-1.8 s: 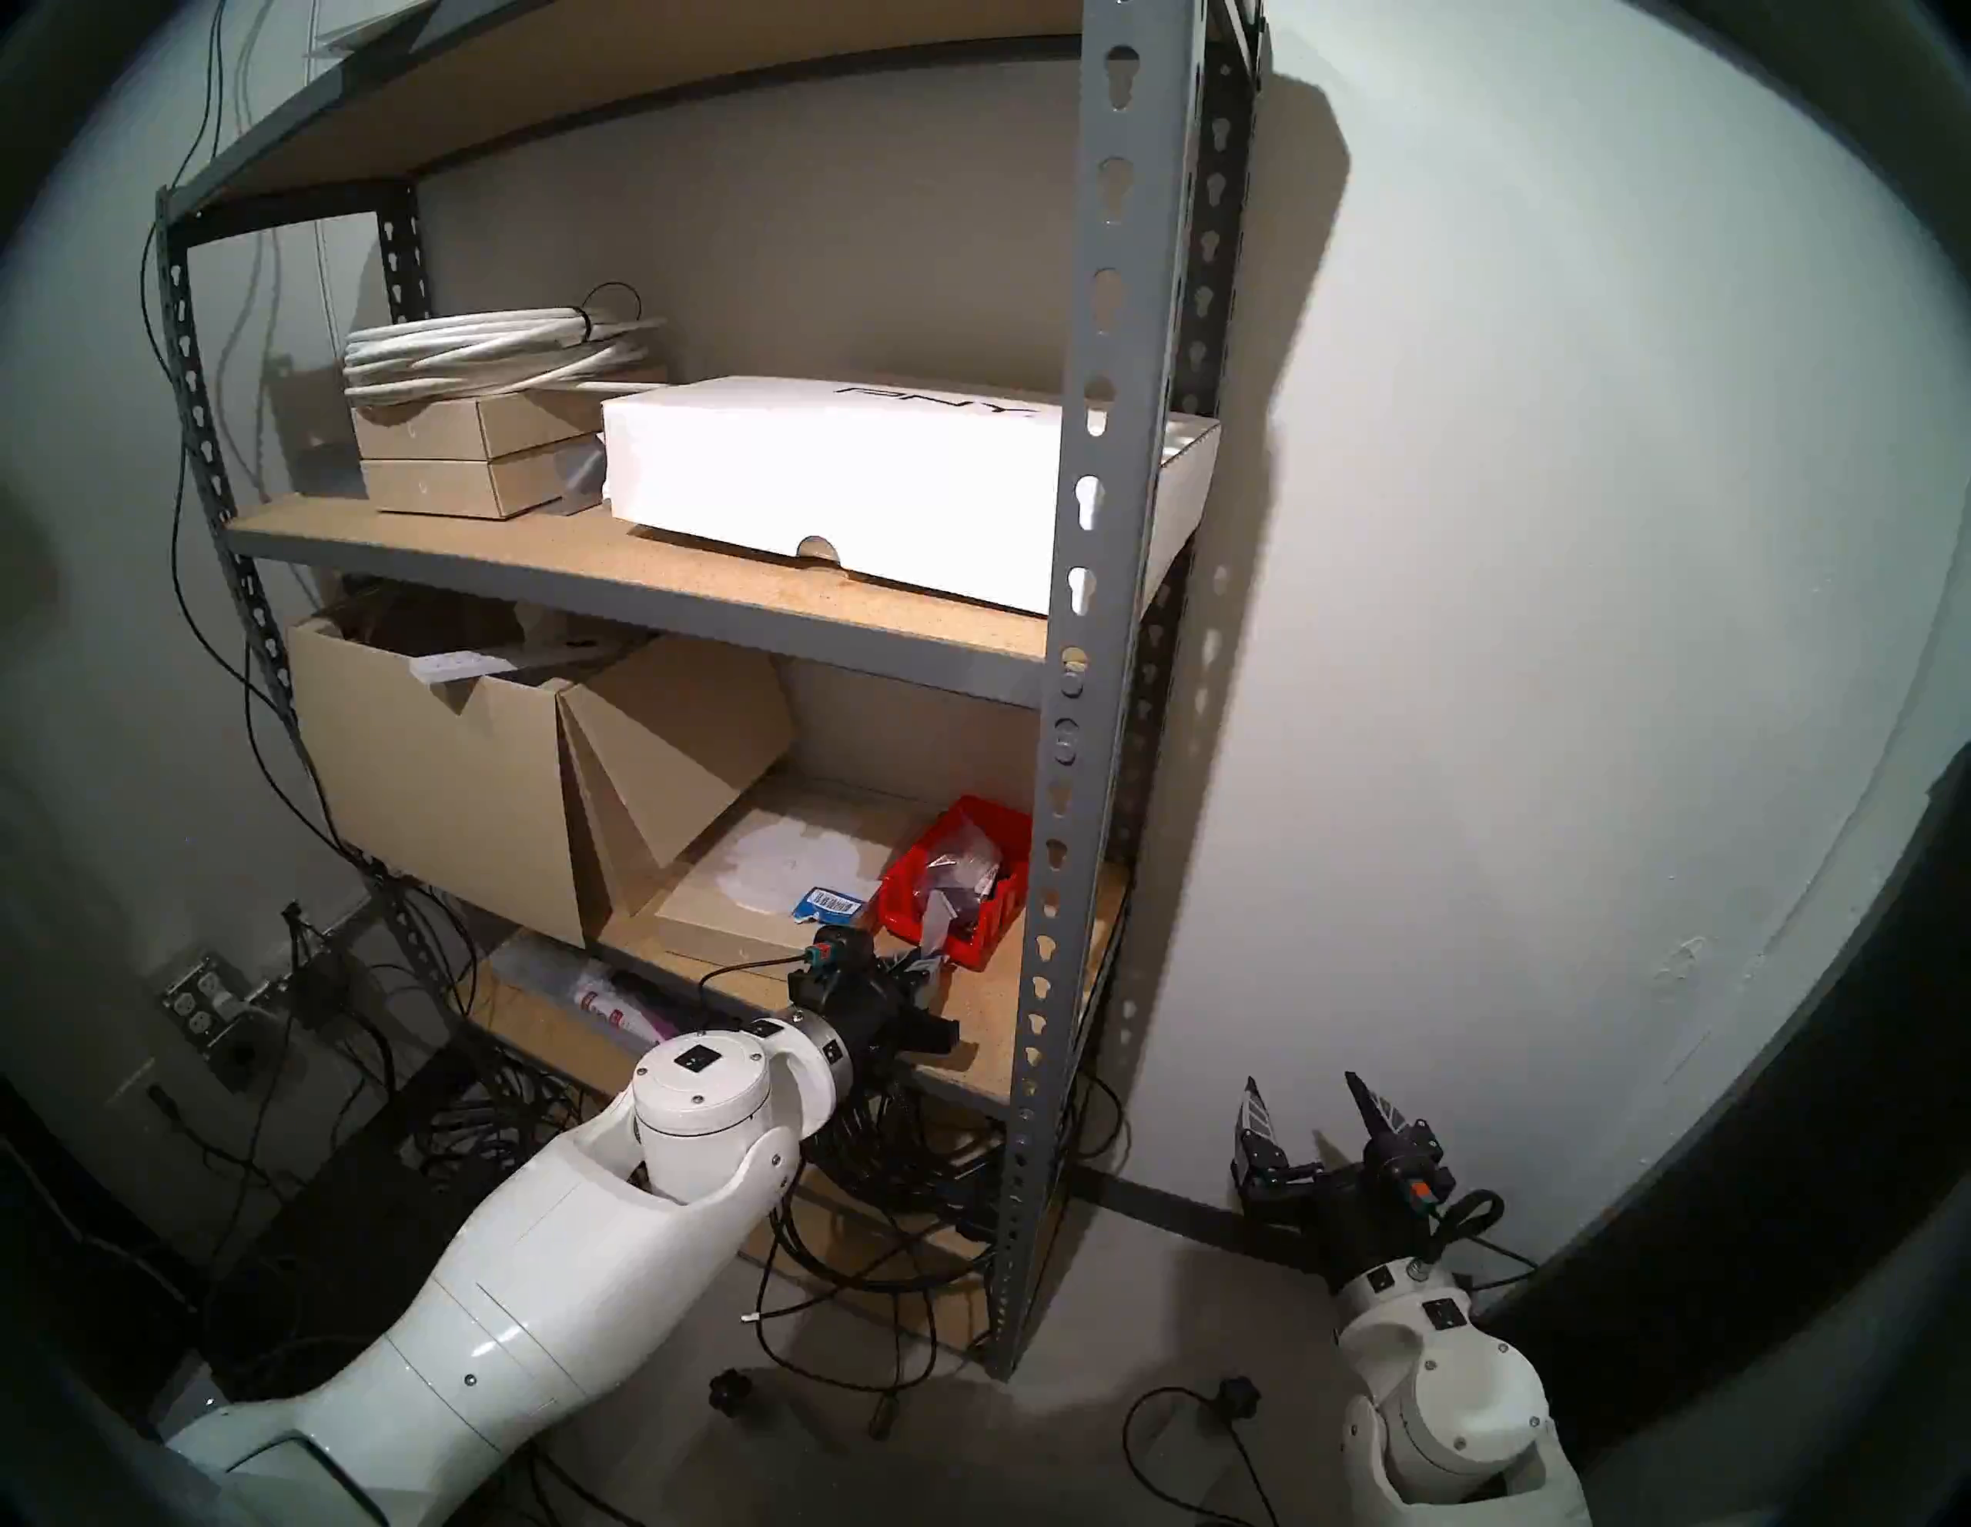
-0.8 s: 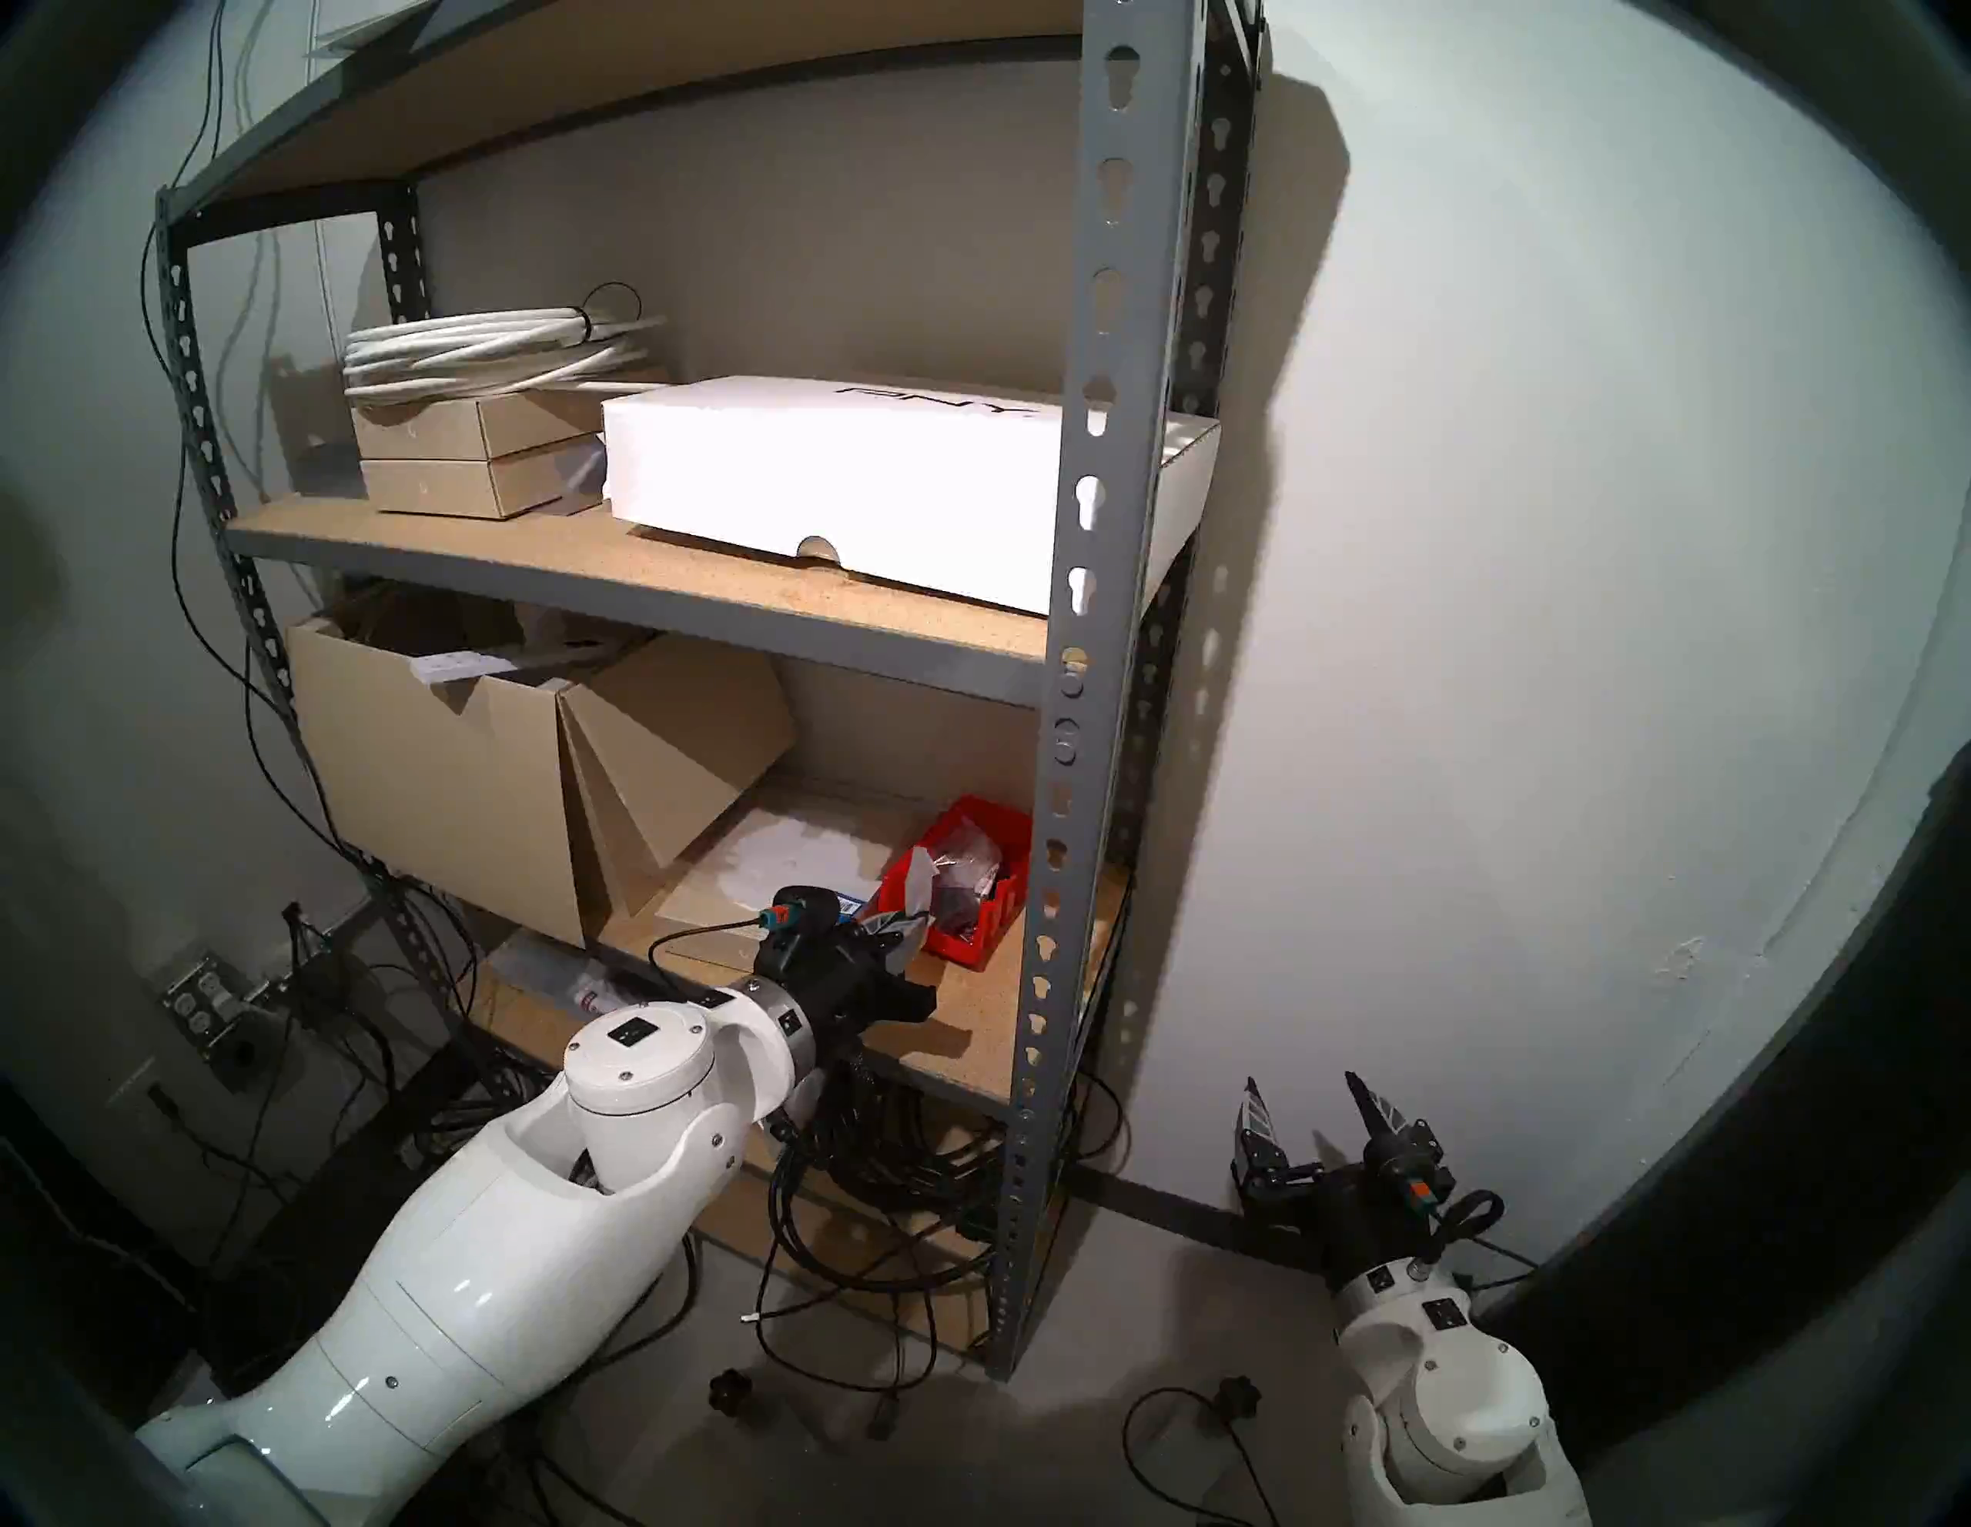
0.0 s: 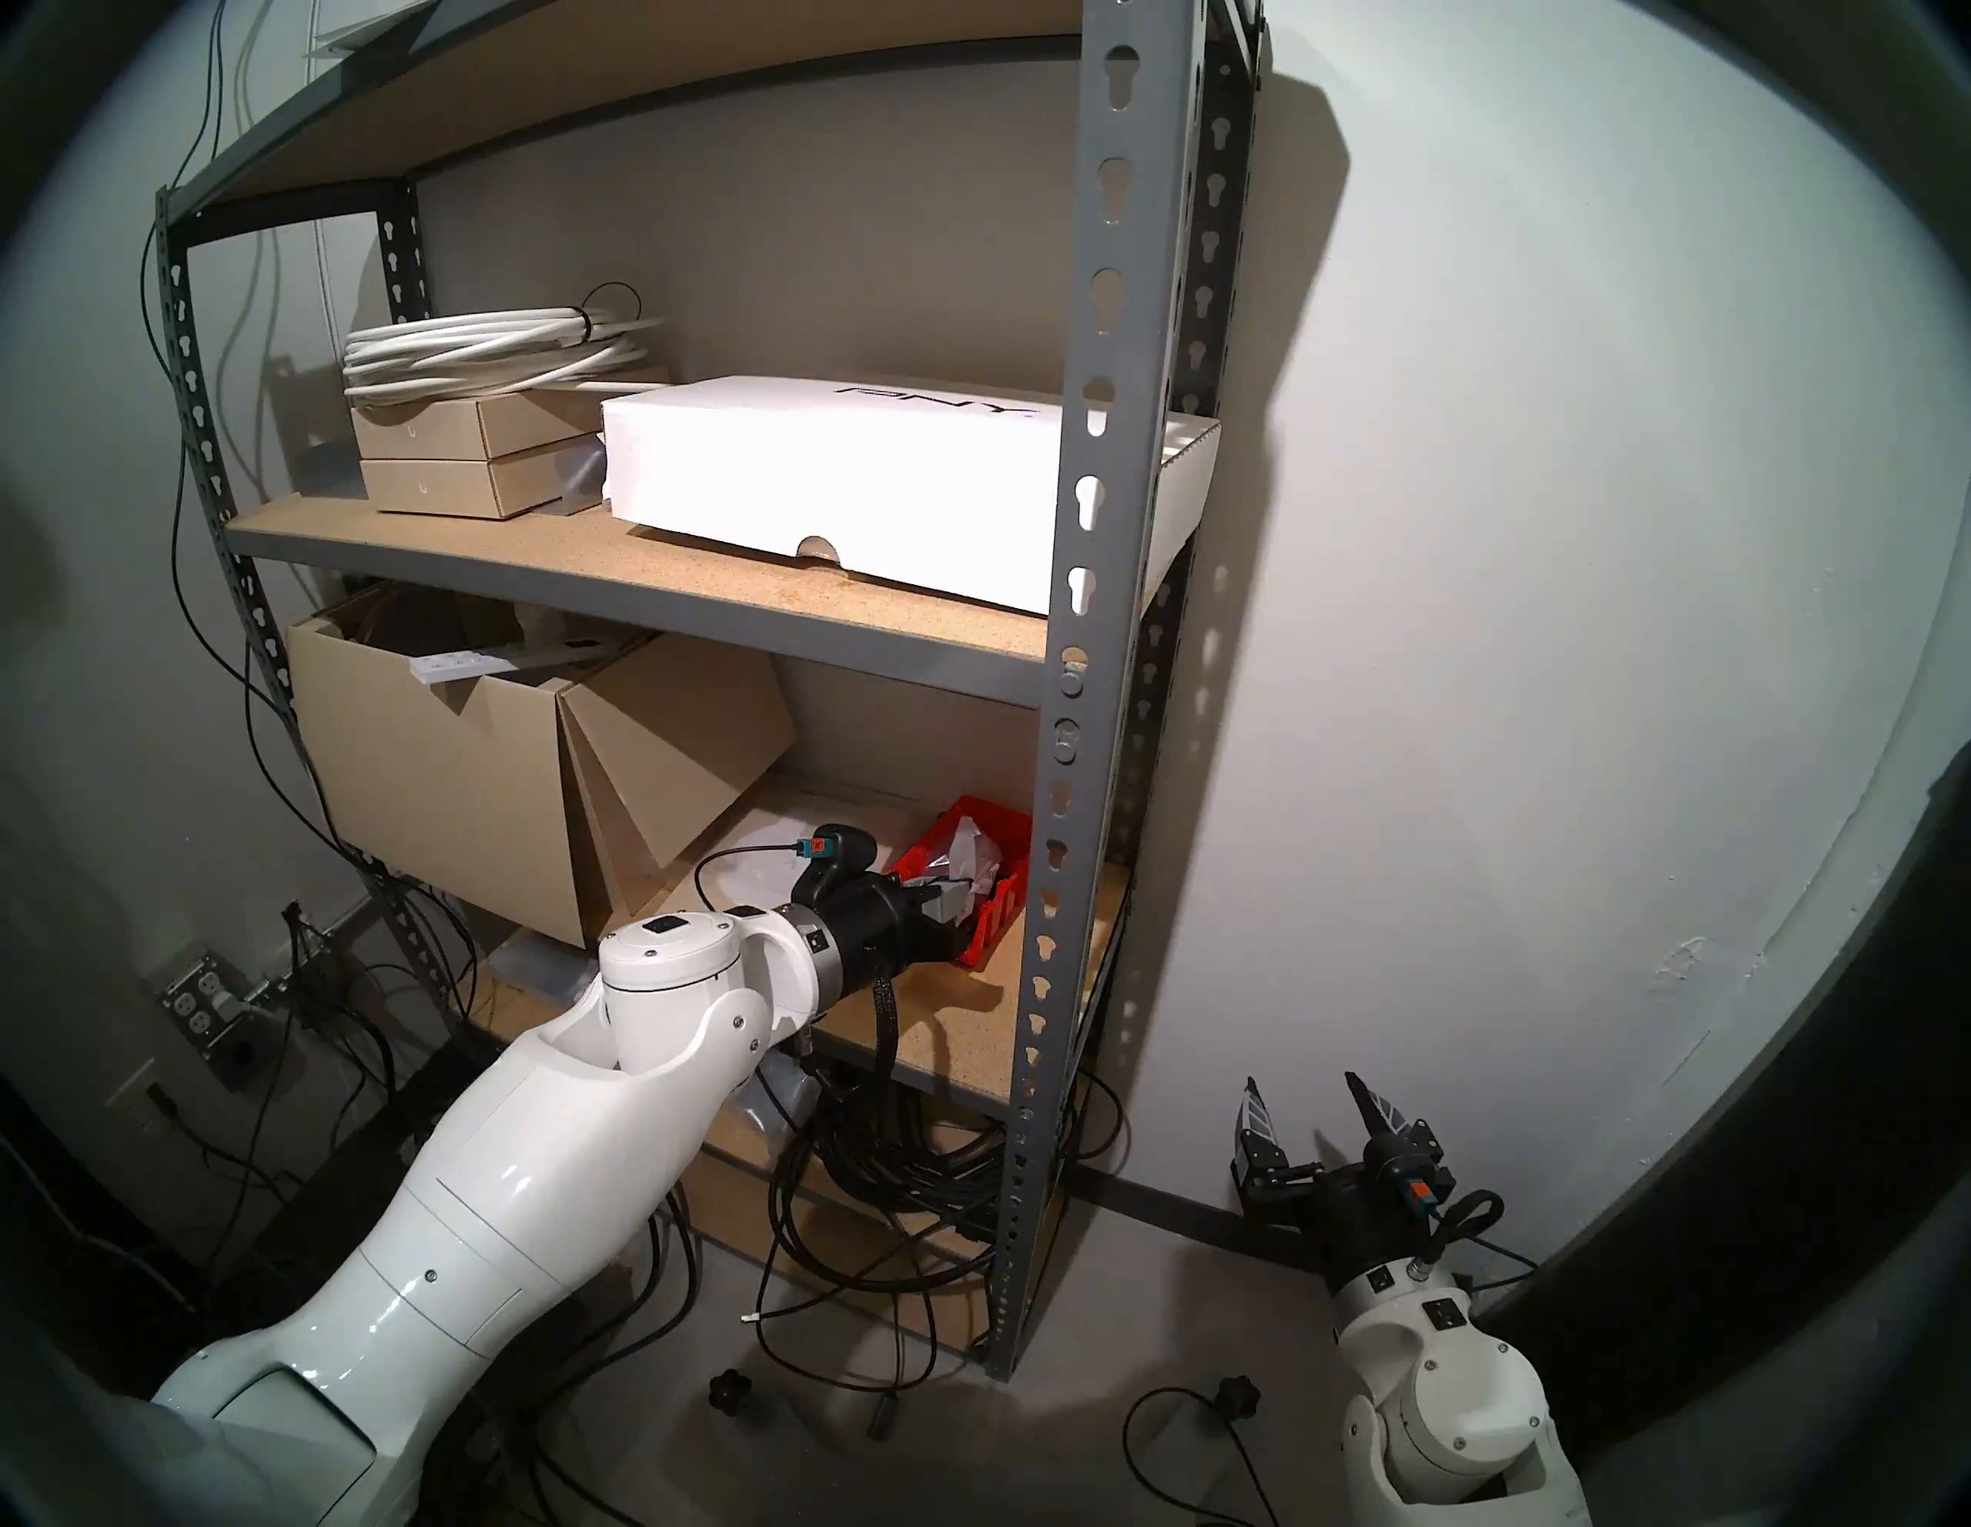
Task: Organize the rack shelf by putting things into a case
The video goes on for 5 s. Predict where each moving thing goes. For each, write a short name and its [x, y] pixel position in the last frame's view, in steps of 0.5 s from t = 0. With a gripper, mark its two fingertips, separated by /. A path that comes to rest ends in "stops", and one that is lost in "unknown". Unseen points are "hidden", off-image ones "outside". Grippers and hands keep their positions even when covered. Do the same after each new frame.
robot's left gripper: [964, 878]/[968, 879] [990, 867]/[993, 867] [993, 862]/[996, 863] [982, 849]/[986, 850] [975, 872]/[978, 872] [968, 871]/[981, 875] [938, 838]/[983, 850] [933, 813]/[981, 827] [916, 790]/[965, 805] [887, 832]/[935, 851] [870, 847]/[912, 866]

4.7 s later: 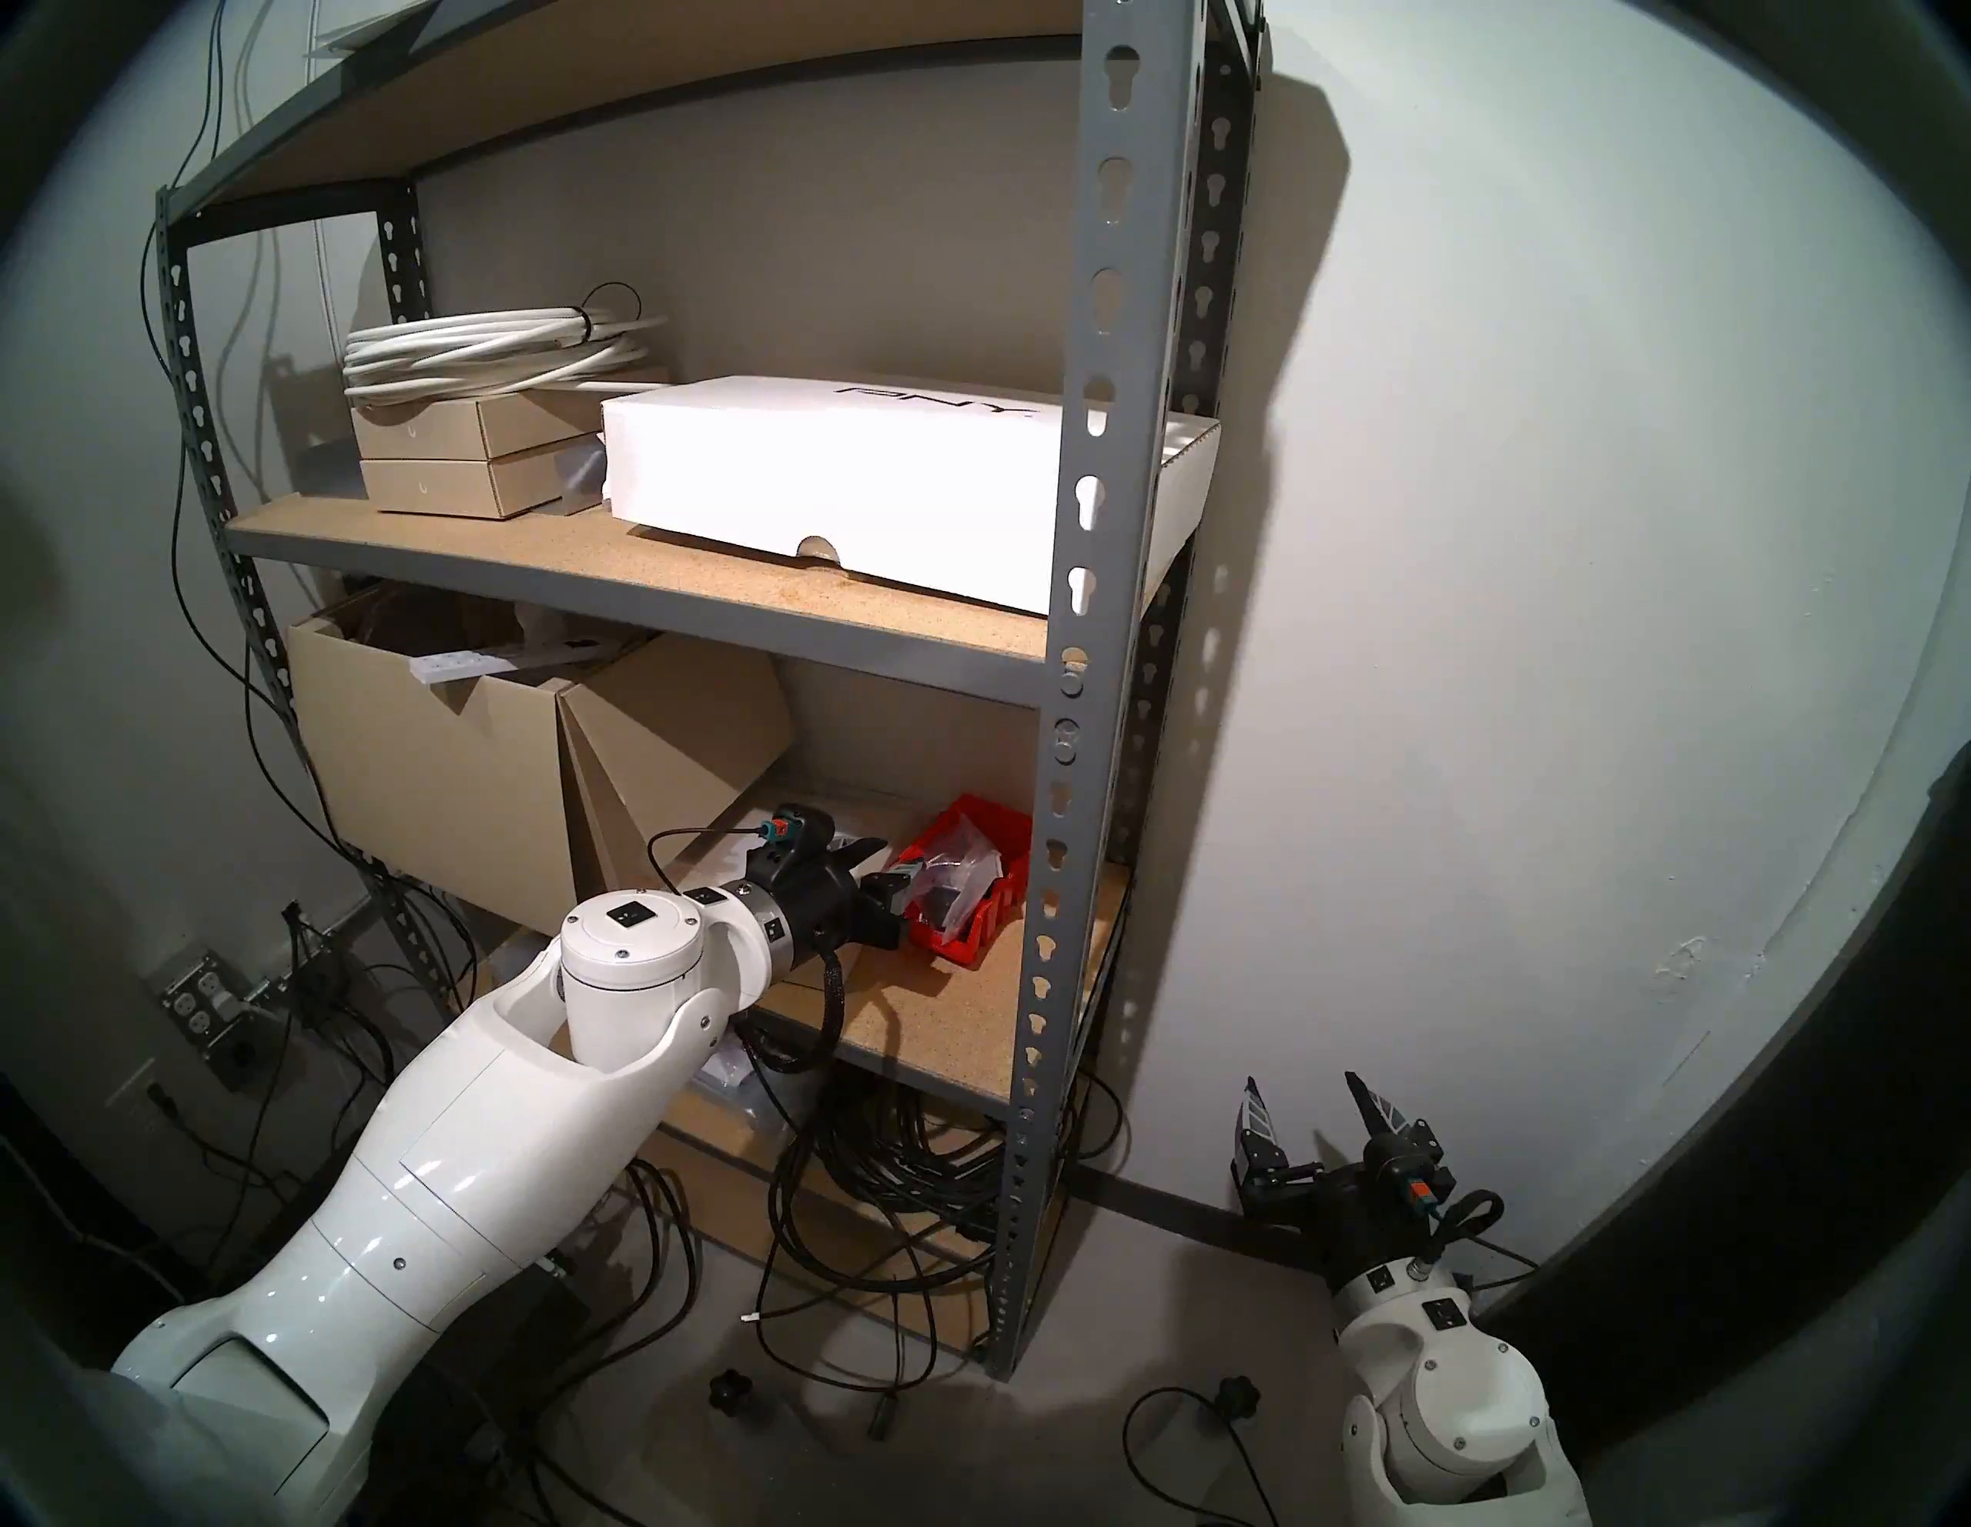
robot's left gripper: [884, 835]/[931, 854] [861, 861]/[898, 879] [868, 851]/[905, 868] [876, 852]/[912, 869] [882, 847]/[918, 865] [883, 849]/[916, 865] [894, 848]/[926, 864] [899, 854]/[928, 869] [908, 853]/[928, 864] [928, 872]/[938, 877] [926, 891]/[936, 895]

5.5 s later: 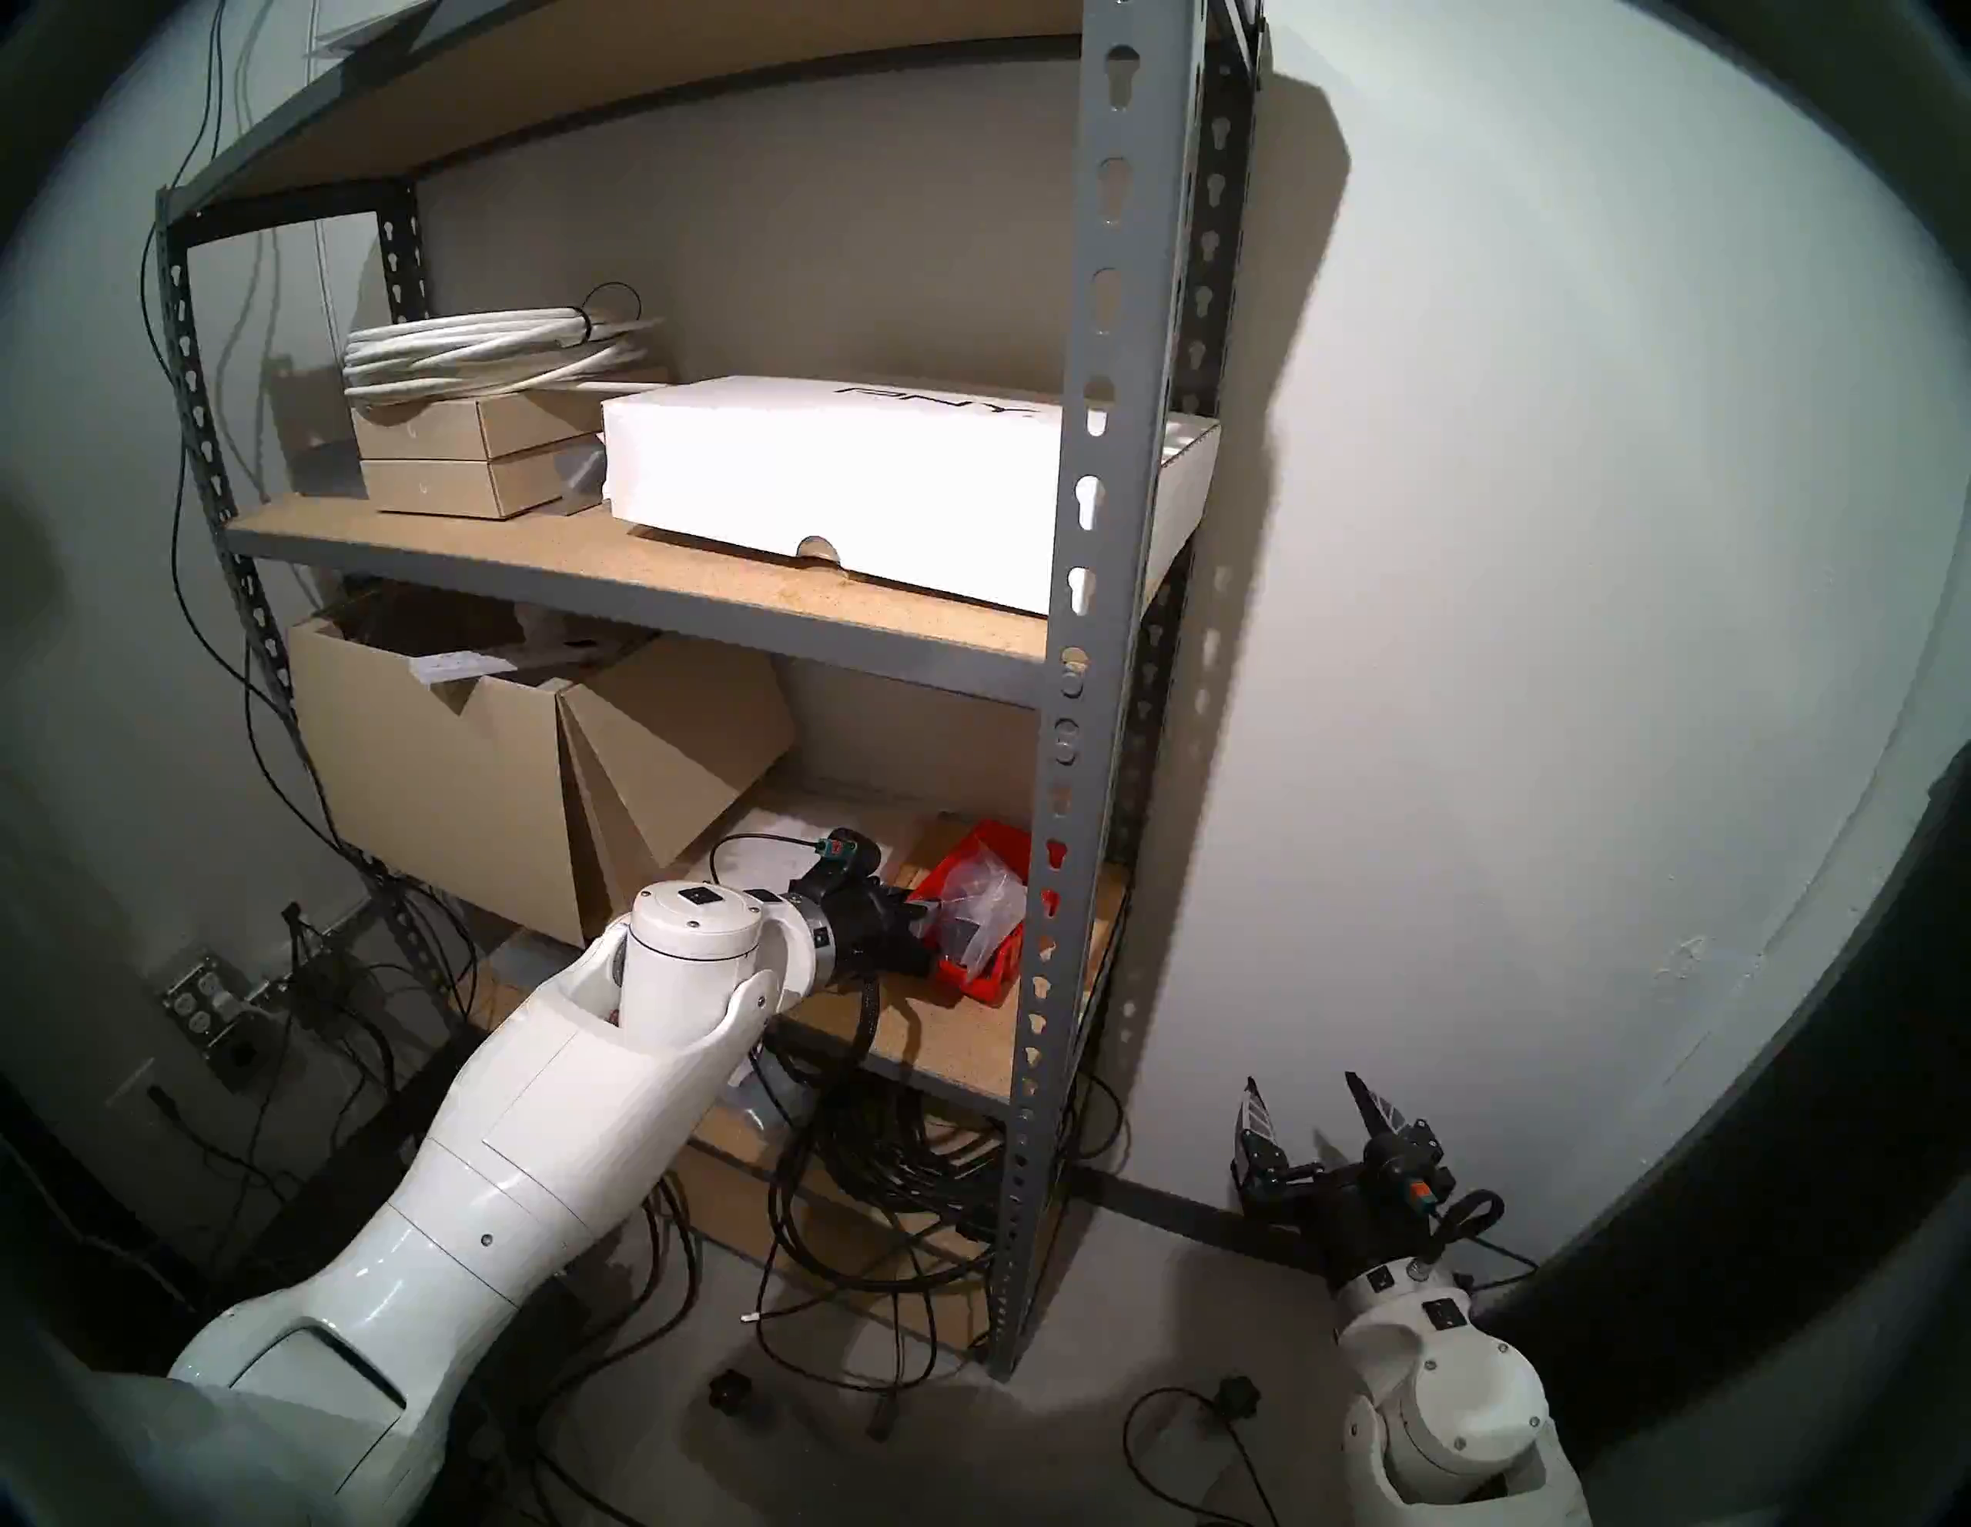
red plastic bin with small bags: [979, 908] [979, 908] [973, 908] [955, 905] [958, 884] [952, 840] [902, 831] [858, 828] [831, 840] [809, 850] [807, 853]
robot's left gripper: [920, 894]/[941, 904] [927, 898]/[946, 907] [923, 899]/[933, 903] [898, 898]/[908, 900] [904, 874]/[914, 876] [897, 836]/[907, 838] [841, 824]/[851, 826] [791, 824]/[801, 825] [765, 839]/[775, 840] [754, 843]/[763, 844] [747, 830]/[764, 832]

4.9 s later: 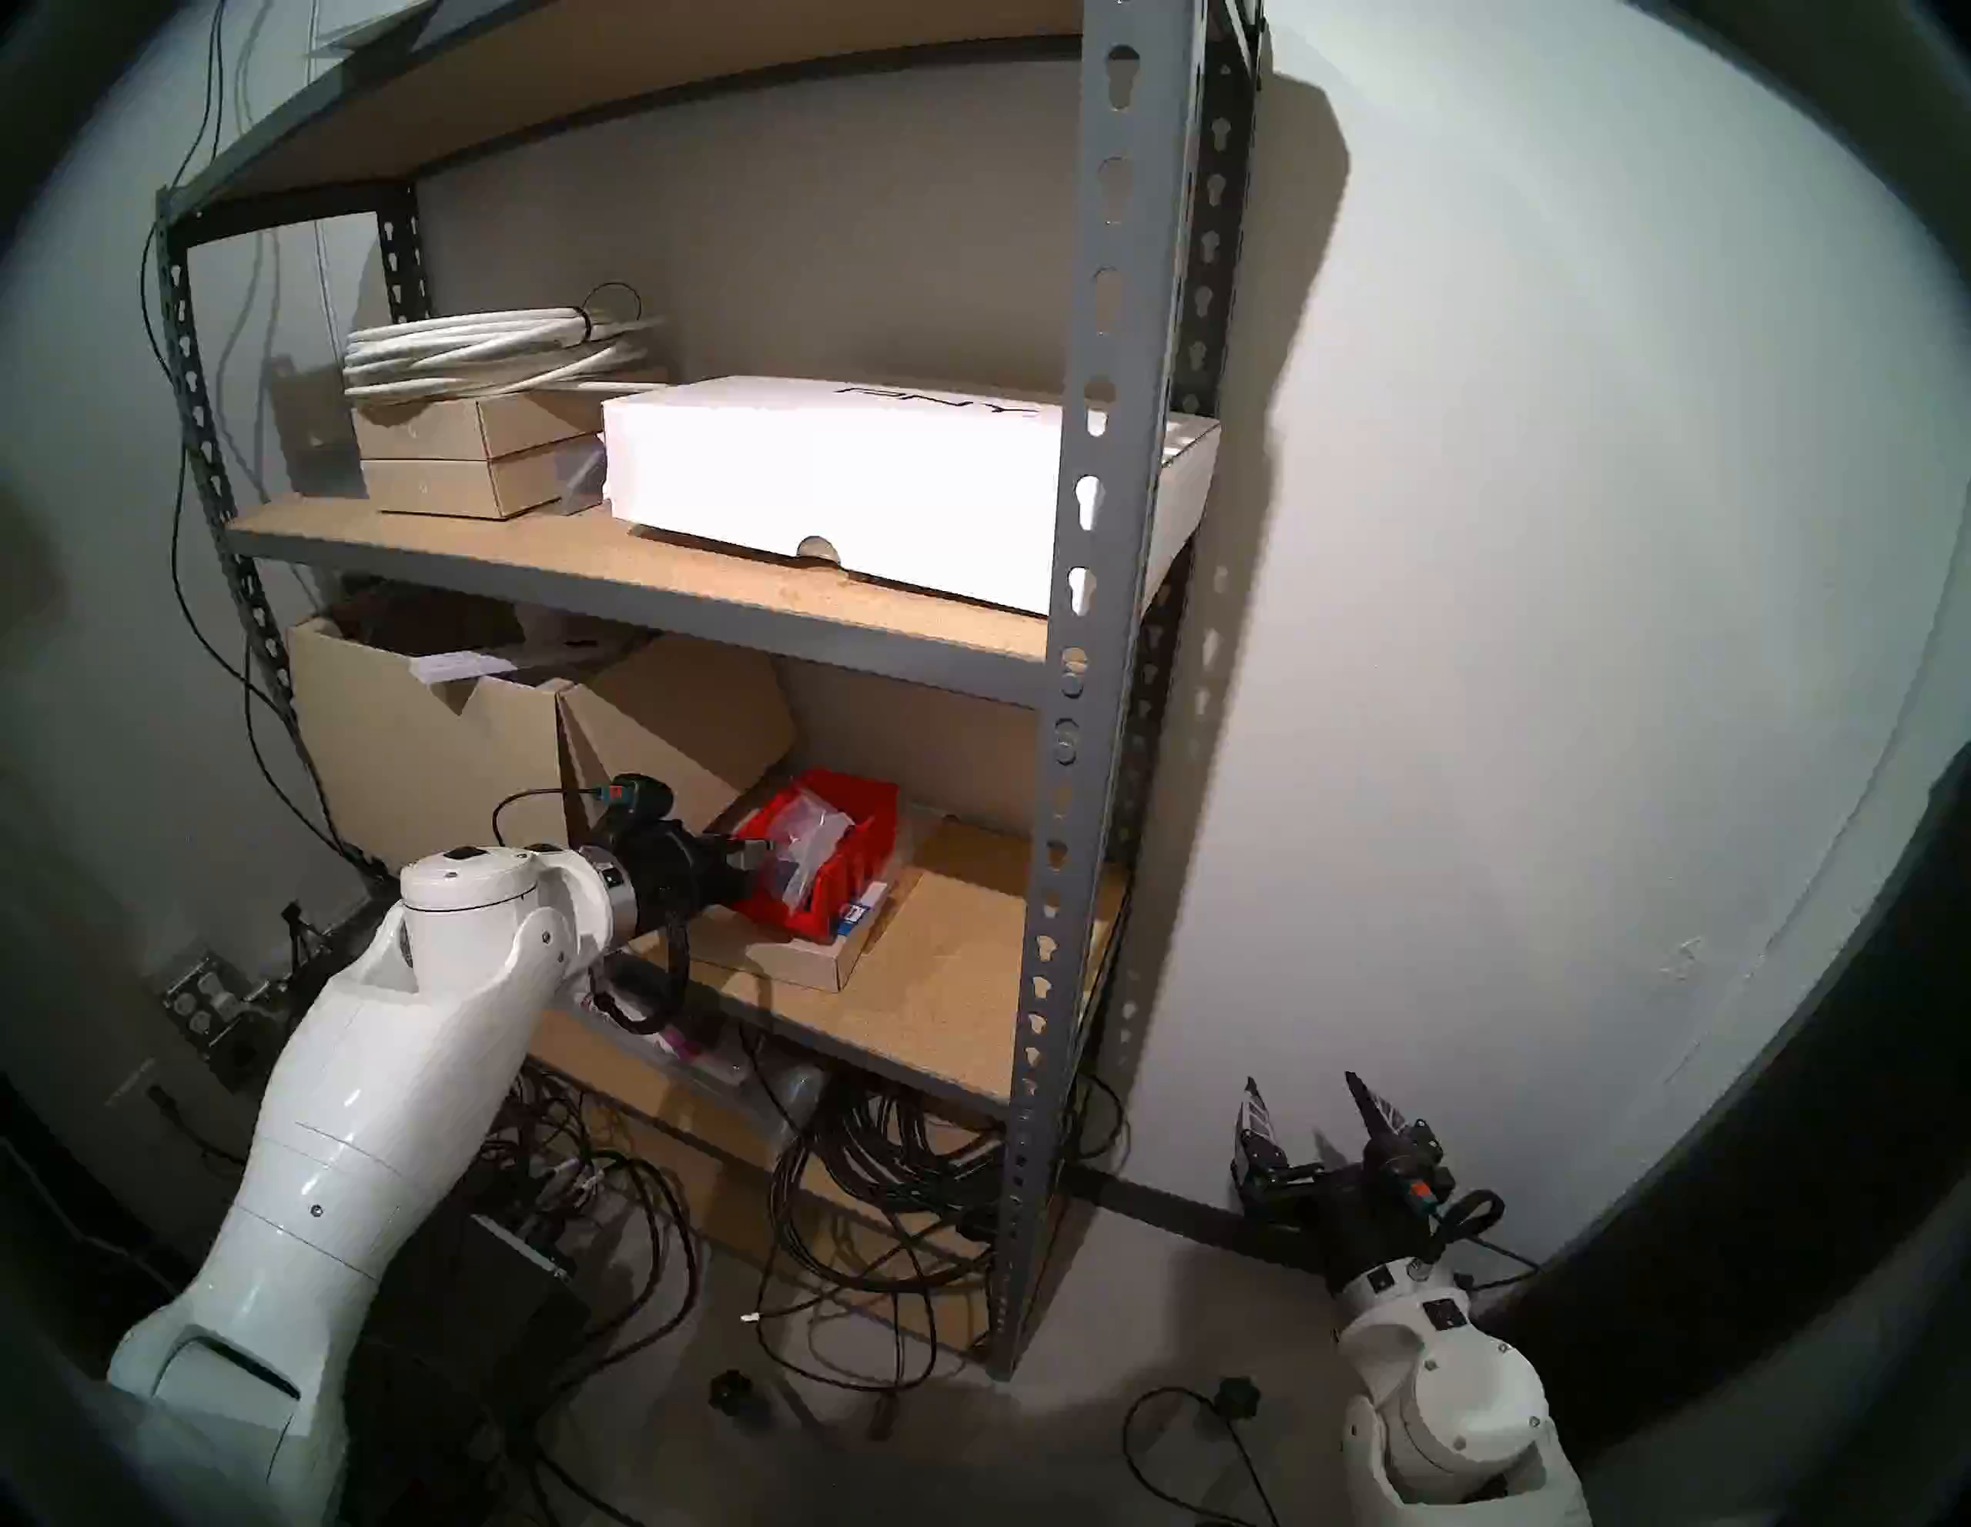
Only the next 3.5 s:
robot's left gripper: [749, 835]/[765, 838] [729, 801]/[773, 806] [742, 805]/[793, 812] [728, 828]/[786, 841] [684, 878]/[755, 893] [654, 916]/[728, 929] [650, 926]/[738, 943] [650, 926]/[738, 942]

